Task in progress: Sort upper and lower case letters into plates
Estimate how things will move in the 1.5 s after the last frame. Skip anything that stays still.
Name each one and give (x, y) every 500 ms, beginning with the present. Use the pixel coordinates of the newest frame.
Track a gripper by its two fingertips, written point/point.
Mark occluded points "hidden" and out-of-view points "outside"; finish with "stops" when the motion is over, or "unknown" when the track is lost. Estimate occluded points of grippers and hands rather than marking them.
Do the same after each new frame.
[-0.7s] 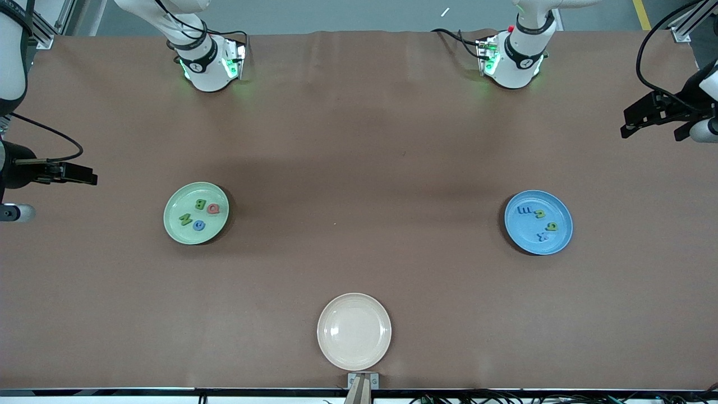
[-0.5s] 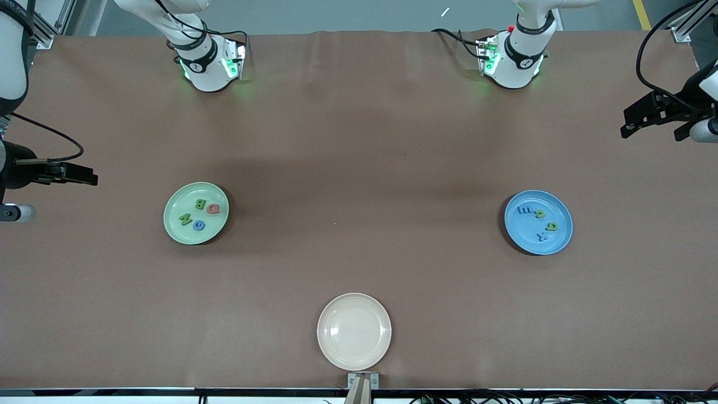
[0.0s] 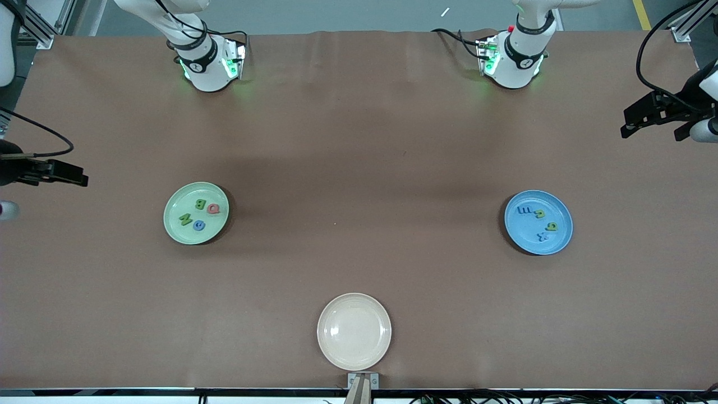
robot's right gripper: (42, 181)/(86, 182) (40, 177)/(85, 177) (40, 158)/(84, 159) (27, 129)/(73, 129)

